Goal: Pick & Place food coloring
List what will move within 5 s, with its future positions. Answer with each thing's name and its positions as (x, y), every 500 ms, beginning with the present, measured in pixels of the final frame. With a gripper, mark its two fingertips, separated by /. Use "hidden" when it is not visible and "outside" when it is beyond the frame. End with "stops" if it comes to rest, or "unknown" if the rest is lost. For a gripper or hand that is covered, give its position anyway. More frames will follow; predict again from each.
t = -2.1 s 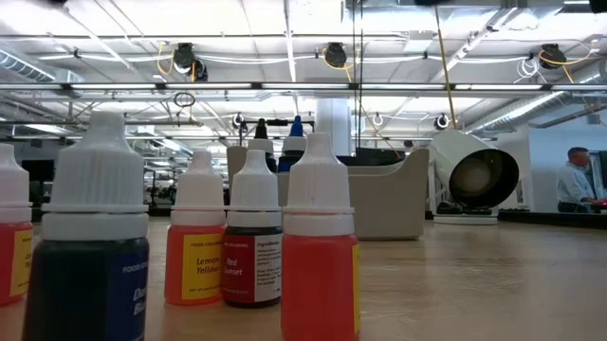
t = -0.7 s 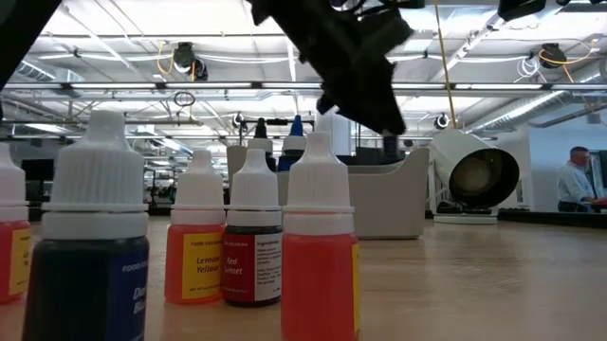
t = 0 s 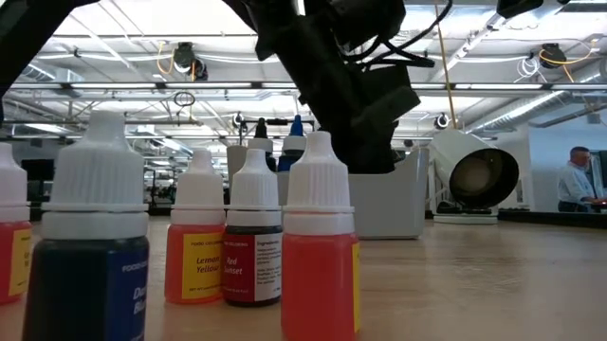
robot's left gripper: (391, 193)/(398, 194) (392, 206)/(398, 207) (392, 205)/(401, 207) (405, 160)/(422, 160) (323, 51)/(326, 49) (169, 16)/(168, 14) outside outside (121, 59)/(121, 59) (138, 99)/(137, 98) (154, 89)/(153, 89)
robot's right gripper: outside outside outside outside outside outside outside outside (450, 1)/(450, 1) outside outside

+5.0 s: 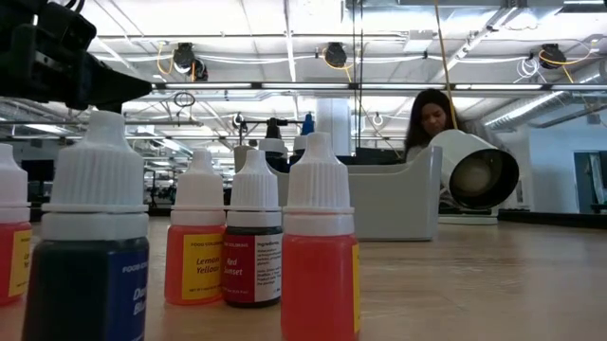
lemon yellow food coloring bottle: (321, 241) (321, 241) (321, 241) (321, 241) (318, 240) (305, 240) (305, 243) (305, 243) (329, 240) hidden hidden
robot's left gripper: (154, 89)/(153, 89) (154, 87)/(153, 87) (153, 89)/(153, 89) (151, 102)/(151, 102) stops
robot's right gripper: outside outside outside outside (260, 144)/(274, 155) (280, 293)/(290, 262) (226, 278)/(255, 253) (228, 275)/(254, 254) (239, 267)/(249, 258) outside outside

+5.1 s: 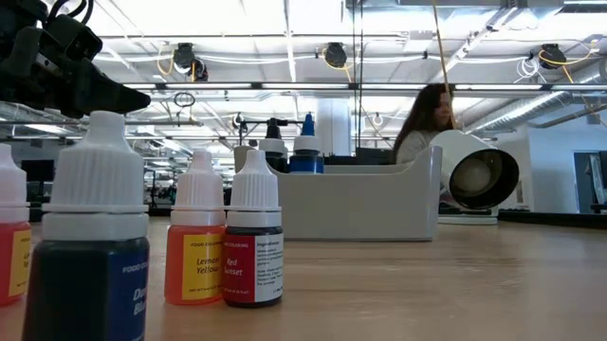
lemon yellow food coloring bottle: hidden (349, 36) (341, 102) (339, 127) (358, 152) hidden hidden hidden hidden hidden hidden
robot's right gripper: outside (343, 41)/(345, 43) (338, 113)/(341, 114) (330, 132)/(333, 132) (350, 155)/(353, 155) (350, 180)/(354, 180) (362, 211)/(366, 210) (359, 211)/(366, 210) (352, 177)/(361, 178) (356, 43)/(358, 51) (418, 48)/(418, 48)

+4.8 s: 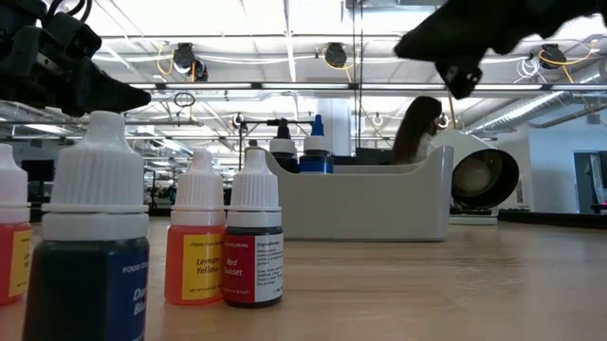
robot's left gripper: (153, 100)/(152, 99) (151, 109)/(150, 109) (158, 121)/(158, 121) (142, 122)/(142, 122) (134, 102)/(133, 101) (111, 44)/(110, 43) outside outside outside outside outside
robot's right gripper: (394, 48)/(394, 50) (440, 64)/(440, 64) (439, 43)/(439, 43) (435, 18)/(435, 19) (425, 20)/(425, 20) (424, 7)/(424, 7) outside outside outside stops

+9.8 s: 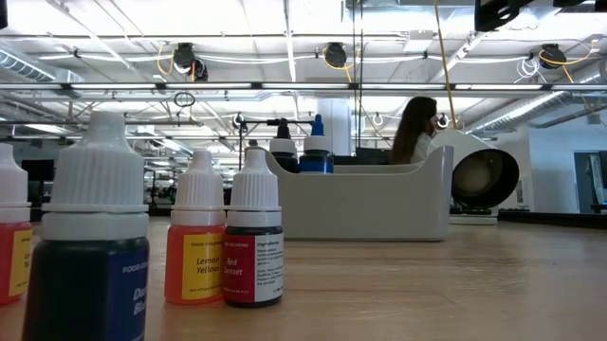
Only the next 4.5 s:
robot's left gripper: outside outside outside outside (415, 68)/(418, 64) (407, 157)/(411, 157) (388, 197)/(391, 200) (388, 204)/(390, 206) (389, 199)/(392, 205) (381, 60)/(380, 47)

